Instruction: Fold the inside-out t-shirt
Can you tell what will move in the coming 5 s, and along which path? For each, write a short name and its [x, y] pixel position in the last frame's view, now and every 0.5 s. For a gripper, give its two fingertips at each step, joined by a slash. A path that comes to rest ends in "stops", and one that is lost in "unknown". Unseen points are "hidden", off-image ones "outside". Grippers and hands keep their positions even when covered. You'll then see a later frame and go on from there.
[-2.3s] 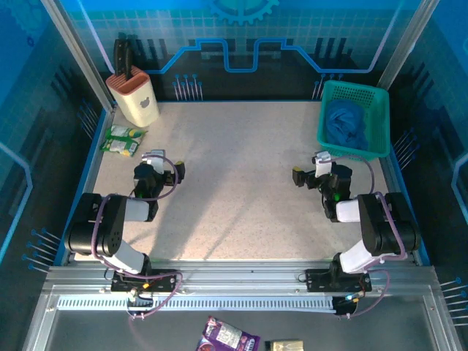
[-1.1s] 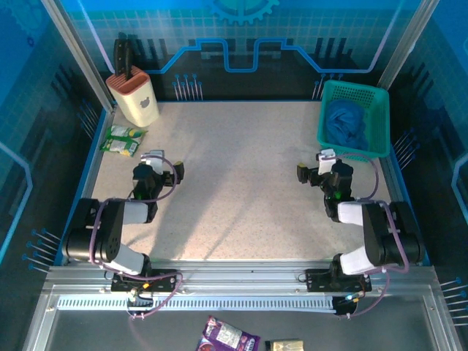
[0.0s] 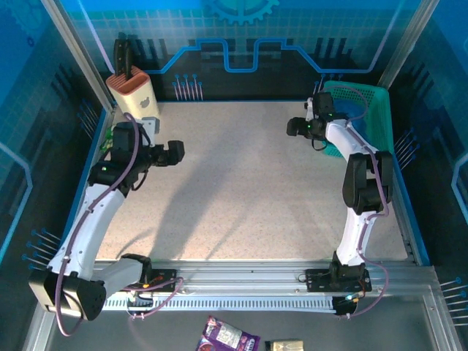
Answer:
blue t-shirt: [349, 125] [352, 126] [355, 127] [355, 127] [355, 124] [298, 105] [275, 155] [262, 184] [263, 183] [260, 178] [252, 150]
green plastic basket: [356, 121] [361, 122] [366, 123] stops
robot's left gripper: [152, 147]/[179, 147] [153, 157]/[179, 157] [153, 155]/[179, 155] [156, 158]/[181, 154] [163, 161]/[187, 156] [166, 152]/[190, 148] [183, 152]/[205, 151] [218, 189]/[232, 191] [218, 218]/[230, 219] [217, 210]/[217, 210] [182, 131]/[182, 131]
robot's right gripper: [291, 131]/[309, 134] [306, 125]/[324, 129] [332, 102]/[349, 109] [342, 122]/[349, 127] [351, 101]/[352, 102] [298, 65]/[299, 65] [289, 119]/[299, 121] [270, 187]/[282, 186] [254, 207]/[264, 204] [266, 188]/[266, 188] [305, 132]/[306, 132]

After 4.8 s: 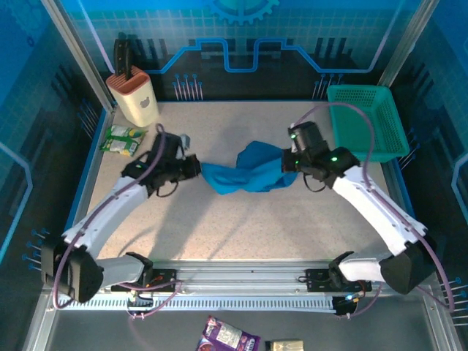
blue t-shirt: [255, 170] [247, 120] [224, 90] [210, 81] [234, 144] [235, 151] [235, 150] [234, 152] [233, 152] [233, 154] [239, 154]
robot's left gripper: [198, 168]/[199, 168] [153, 79]/[153, 79] [153, 40]/[154, 40] [138, 36]/[138, 36] [204, 175]/[204, 175] [205, 168]/[205, 168] [200, 169]/[200, 169] [206, 201]/[209, 201] [221, 182]/[237, 191] [237, 169]/[248, 176] [242, 149]/[242, 150]
robot's right gripper: [287, 158]/[288, 158] [344, 86]/[345, 86] [299, 64]/[300, 64] [301, 64]/[301, 64] [286, 189]/[289, 189] [245, 196]/[255, 185] [241, 180]/[245, 174] [258, 166]/[258, 166] [255, 172]/[255, 171] [254, 171]/[255, 171] [272, 147]/[274, 146]

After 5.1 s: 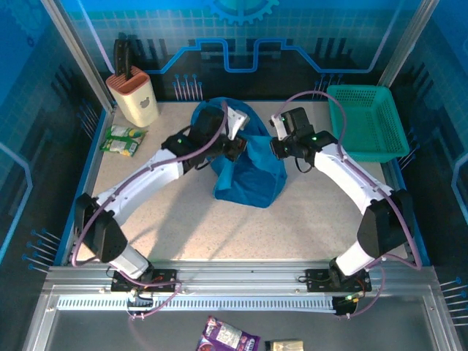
blue t-shirt: [241, 154] [243, 156] [246, 156] [235, 151] [237, 158] [241, 165] [224, 154] [230, 168] [240, 171] [250, 174] [253, 187]
robot's left gripper: [244, 143]/[244, 143] [252, 143]/[252, 143] [250, 151]/[250, 151] [263, 166]/[263, 166] [260, 167]/[260, 167] [269, 175]/[269, 175] [271, 173]/[271, 173] [233, 148]/[233, 148] [195, 177]/[196, 177] [199, 193]/[199, 193] [197, 191]/[197, 191]
robot's right gripper: [275, 146]/[279, 144] [268, 185]/[268, 185] [239, 183]/[239, 183] [226, 153]/[227, 153] [254, 165]/[262, 164] [224, 172]/[230, 171] [201, 168]/[214, 167] [236, 175]/[237, 175] [267, 181]/[267, 181] [258, 158]/[259, 158] [283, 137]/[284, 137]

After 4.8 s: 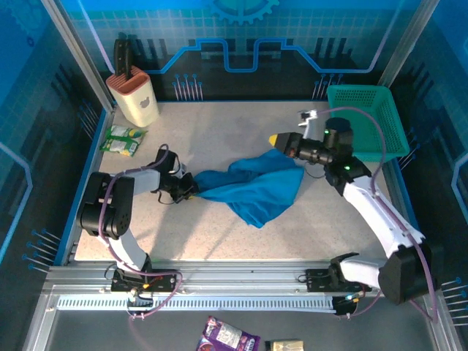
blue t-shirt: [255, 186] [250, 189] [248, 188] [248, 186] [244, 189] [244, 188] [243, 188] [243, 188] [244, 190] [241, 166] [240, 163]
robot's left gripper: [198, 192]/[198, 192] [188, 188]/[198, 181] [233, 165]/[246, 165] [241, 184]/[242, 184] [238, 185]/[238, 185] [241, 184]/[241, 184] [231, 157]/[241, 157] [233, 153]/[245, 163] [243, 164]/[244, 166] [202, 120]/[202, 120] [137, 129]/[137, 129]
robot's right gripper: [270, 139]/[271, 139] [268, 165]/[273, 165] [260, 186]/[274, 188] [281, 177]/[293, 181] [268, 174]/[279, 176] [261, 182]/[267, 183] [257, 162]/[257, 162] [254, 167]/[254, 167] [257, 171]/[257, 171] [284, 141]/[284, 141] [345, 124]/[346, 124]

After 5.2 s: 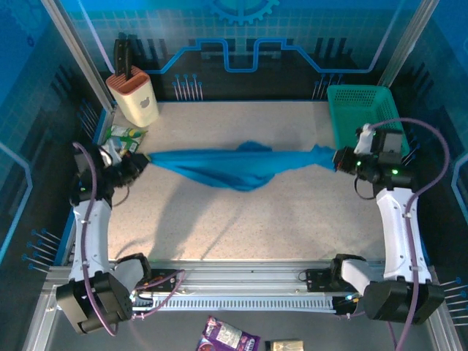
blue t-shirt: [241, 165] [244, 195] [244, 199] [248, 198] [252, 197] [257, 194] [264, 189] [267, 187] [268, 187] [261, 188] [248, 190]
robot's left gripper: [148, 158]/[148, 158] [183, 167]/[194, 165] [260, 178]/[268, 188] [266, 185]/[270, 193] [268, 187]/[268, 188] [227, 134]/[228, 135] [148, 140]/[148, 140] [175, 180]/[183, 176] [209, 183]/[221, 184] [200, 177]/[200, 177] [148, 121]/[148, 121]
robot's right gripper: [338, 156]/[338, 156] [294, 176]/[308, 177] [280, 203]/[289, 203] [291, 205]/[292, 205] [293, 202]/[293, 202] [313, 164]/[314, 164] [338, 153]/[339, 153] [304, 183]/[318, 186] [303, 187]/[319, 188] [309, 168]/[310, 168] [319, 127]/[319, 127]

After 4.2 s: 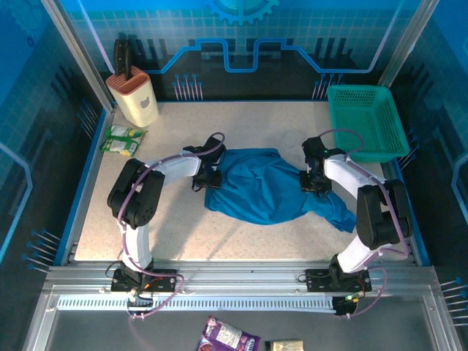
blue t-shirt: [268, 187] [255, 189] [243, 191] [235, 192] [236, 192] [234, 171] [239, 129] [240, 159] [240, 165] [240, 165] [254, 165]
robot's left gripper: [208, 185]/[214, 186] [179, 139]/[179, 139] [145, 164]/[150, 162] [200, 159]/[211, 159] [215, 175]/[224, 177] [202, 149]/[202, 149] [170, 120]/[170, 120] [192, 180]/[193, 180] [191, 179]/[191, 179] [191, 179]/[192, 179] [179, 170]/[189, 167]
robot's right gripper: [306, 189]/[314, 190] [315, 123]/[315, 123] [294, 171]/[299, 171] [289, 181]/[302, 182] [268, 169]/[282, 166] [283, 135]/[284, 135] [325, 122]/[326, 122] [303, 157]/[313, 158] [234, 197]/[244, 190] [223, 192]/[223, 191] [291, 159]/[291, 159]

